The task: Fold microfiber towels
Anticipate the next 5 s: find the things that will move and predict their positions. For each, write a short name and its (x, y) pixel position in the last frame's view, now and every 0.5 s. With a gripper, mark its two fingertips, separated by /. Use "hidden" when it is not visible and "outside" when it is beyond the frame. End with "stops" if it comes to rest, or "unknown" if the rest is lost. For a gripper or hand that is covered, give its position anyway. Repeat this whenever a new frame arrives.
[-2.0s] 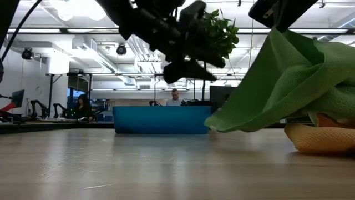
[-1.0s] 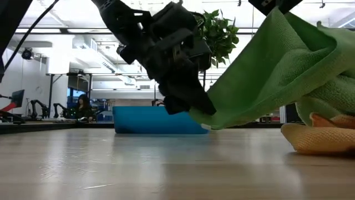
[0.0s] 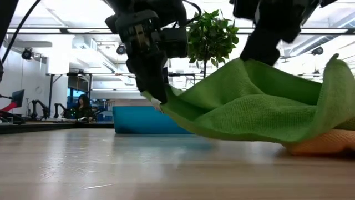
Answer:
green microfiber towel: (266, 103) (263, 110) (254, 104) (228, 92) (179, 71) (136, 54) (138, 59) (140, 58) (143, 53) (148, 52) (153, 51)
orange microfiber towel: (336, 138) (336, 138) (319, 140) (298, 142) (288, 142) (283, 142) stops
robot's left gripper: (163, 102)/(163, 102) (155, 101)/(155, 101) (125, 87)/(125, 87) (123, 40)/(123, 40) outside outside outside outside outside outside outside
robot's right gripper: (241, 59)/(238, 69) (260, 115)/(257, 119) (280, 125)/(278, 125) (255, 108)/(255, 110) (198, 85)/(201, 89) (181, 76)/(182, 77) (170, 59)/(170, 59) (163, 51)/(166, 55) (157, 43)/(162, 51) (153, 33)/(153, 33) outside

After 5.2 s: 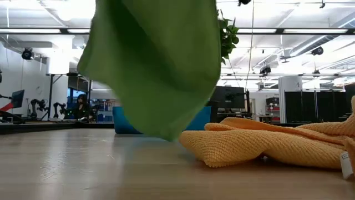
green microfiber towel: (155, 50) (135, 57) (129, 42) (143, 47) (163, 105) (173, 147) (155, 145) (153, 146) (154, 146) (164, 151) (166, 153)
orange microfiber towel: (283, 142) (283, 142) (283, 142) (290, 141) (305, 139) (317, 138) (321, 140) (322, 140) (329, 149) (331, 133) (333, 131)
robot's left gripper: outside outside outside outside (10, 63)/(10, 63) (48, 120)/(48, 120) (63, 115)/(64, 115) (72, 96)/(75, 94) (83, 89)/(85, 84) (84, 106)/(85, 101) outside
robot's right gripper: outside outside outside outside (242, 61)/(242, 61) (239, 101)/(239, 101) (236, 104)/(237, 104) (243, 67)/(245, 73) (345, 139)/(343, 143) outside (303, 5)/(302, 11)

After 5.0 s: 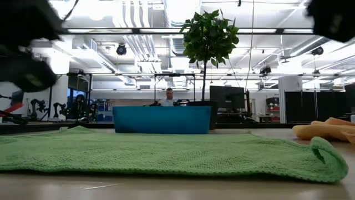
green microfiber towel: (166, 153) (166, 153) (166, 153) (166, 153) (166, 153) (170, 139) (174, 120) (177, 106) (172, 106) (170, 93) (176, 82)
orange microfiber towel: (333, 131) (333, 131) (333, 131) (333, 131) (333, 131) hidden hidden hidden hidden (345, 130) hidden
robot's right gripper: (306, 12)/(305, 17) (325, 21)/(324, 28) outside/(341, 8) outside (354, 117)/(289, 128) (351, 157)/(322, 157) outside outside (292, 79)/(292, 79) outside outside

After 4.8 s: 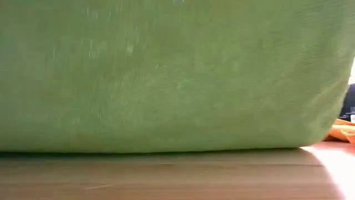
green microfiber towel: (172, 75) (177, 91) (177, 108) (177, 128) (176, 135) (175, 141) (175, 145) (175, 142) (175, 140) (175, 143) (175, 148)
robot's left gripper: outside outside outside outside (20, 98)/(20, 98) (31, 93)/(31, 93) (34, 90)/(34, 90) (34, 104)/(34, 104) (38, 115)/(38, 115) (39, 120)/(39, 120) (59, 121)/(53, 117)
robot's right gripper: outside outside outside (345, 88)/(345, 88) (335, 93)/(335, 93) (324, 101)/(324, 101) (326, 113)/(326, 113) (322, 113)/(322, 113) (302, 119)/(302, 119) (310, 128)/(310, 130) (300, 96)/(301, 111)

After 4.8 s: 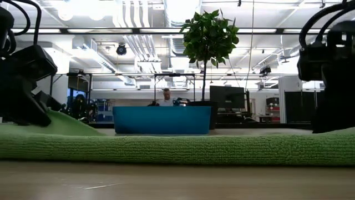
green microfiber towel: (175, 147) (175, 148) (175, 148) (155, 146) (128, 151) (128, 151) (128, 151) (136, 156) (141, 159) stops
robot's left gripper: (50, 123)/(47, 122) (65, 108)/(55, 100) (32, 138)/(32, 138) (4, 154)/(4, 154) outside (68, 73)/(68, 73) (55, 143)/(55, 143) (148, 116)/(148, 116) (220, 102)/(220, 102) (204, 135)/(204, 135) (161, 142)/(161, 142)
robot's right gripper: (314, 127)/(315, 135) (284, 67)/(280, 82) (306, 152)/(306, 152) (264, 156)/(264, 156) (238, 141)/(238, 141) (263, 86)/(263, 86) (329, 66)/(328, 67) outside outside outside outside

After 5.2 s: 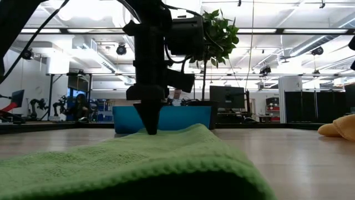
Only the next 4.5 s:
green microfiber towel: (141, 160) (144, 160) (144, 160) (144, 160) (144, 160) (148, 160) (158, 161) (168, 162) (174, 163) (175, 163)
robot's left gripper: (148, 142)/(148, 142) (146, 138)/(146, 138) (145, 86)/(145, 86) outside outside (5, 136)/outside outside (42, 186)/outside outside (6, 198)/(6, 198)
robot's right gripper: outside (347, 65)/(347, 65) (297, 30)/(297, 30) (255, 25)/(255, 26) (246, 35)/(246, 35) (294, 20)/(294, 20) (307, 14)/(307, 14) (316, 9)/(316, 9) outside outside

